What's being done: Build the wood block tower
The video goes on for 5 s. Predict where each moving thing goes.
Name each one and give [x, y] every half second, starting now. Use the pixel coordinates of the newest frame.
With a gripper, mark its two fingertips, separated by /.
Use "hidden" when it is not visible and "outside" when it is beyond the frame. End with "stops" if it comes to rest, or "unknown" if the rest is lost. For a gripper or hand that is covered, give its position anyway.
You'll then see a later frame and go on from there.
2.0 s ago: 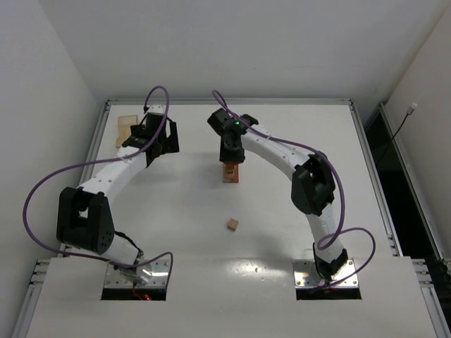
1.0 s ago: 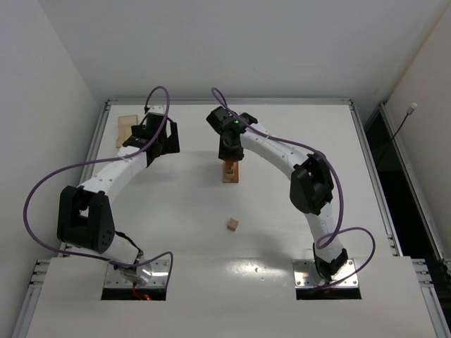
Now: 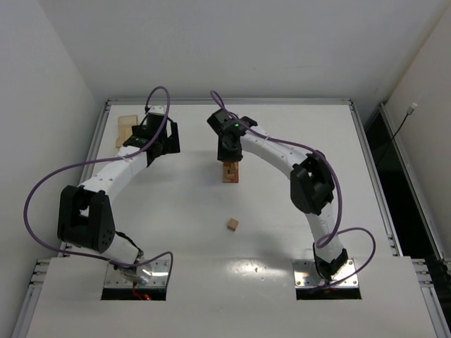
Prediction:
reddish-orange wood block: [228, 160] hidden [228, 153] [234, 157] [250, 166] [251, 169] [247, 169] [245, 171] stops
robot's right gripper: [224, 161]/[229, 161] [224, 147]/[229, 147] [232, 156]/[237, 154] [229, 158]/[234, 156] [249, 170]/[254, 168] [250, 171]/[255, 170] [245, 172]/[249, 171] stops

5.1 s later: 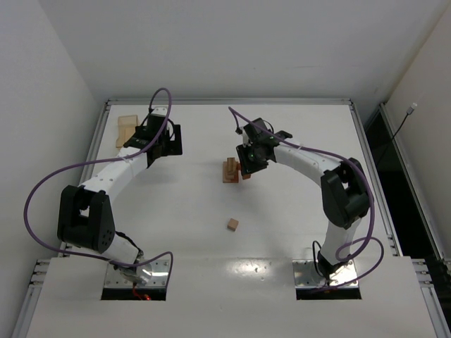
reddish-orange wood block: [243, 171] [255, 157] [239, 155] hidden hidden hidden hidden hidden hidden hidden [230, 162]
robot's right gripper: [243, 174]/[247, 172] [254, 152]/[259, 152] [233, 157]/[238, 157] [227, 161]/[232, 161] [228, 161]/[233, 160] [228, 161]/[233, 160] [227, 161]/[232, 161] [227, 162]/[232, 162] [228, 165]/[233, 165] stops

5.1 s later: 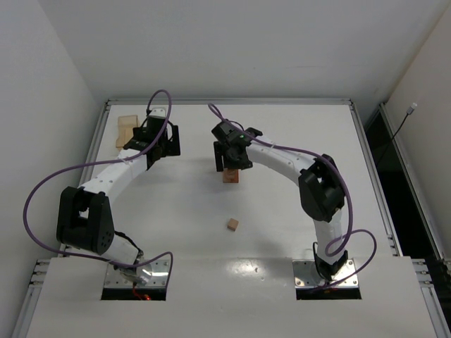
robot's left gripper: [150, 150]/[174, 149] [150, 150]/[174, 149] [154, 154]/[178, 154] [173, 166]/[195, 168] [198, 157]/[205, 158] [211, 155]/[218, 156] [214, 156]/[226, 159] [212, 155]/[226, 158] [166, 147]/[189, 146] [139, 148]/[165, 146] [137, 154]/[162, 152]
robot's right gripper: [222, 170]/[238, 168] [219, 171]/[238, 168] [218, 163]/[237, 158] [244, 126]/[264, 119] [290, 131]/[311, 129] [295, 129]/[316, 128] [296, 129]/[316, 129] [295, 129]/[315, 129] [262, 157]/[276, 150] [239, 226]/[245, 212] [230, 230]/[236, 216]

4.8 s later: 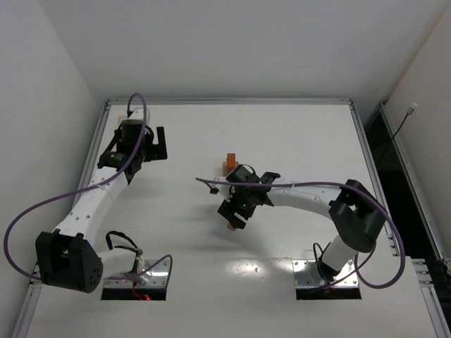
small tan wood cube: [233, 225] hidden hidden hidden [223, 158] [230, 157] stops
robot's right gripper: [233, 227]/[239, 213] [228, 230]/[233, 218] [231, 221]/[233, 217] [205, 149]/[210, 147] [219, 155]/[224, 154] [227, 154]/[232, 153] [227, 154]/[232, 153] [228, 154]/[233, 154] [227, 155]/[232, 155] [227, 156]/[233, 155] [221, 156]/[239, 155]

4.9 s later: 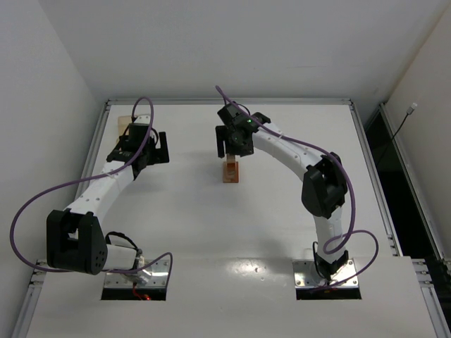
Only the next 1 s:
robot's right gripper: [222, 156]/[238, 155] [228, 147]/[247, 140] [288, 166]/[309, 155]

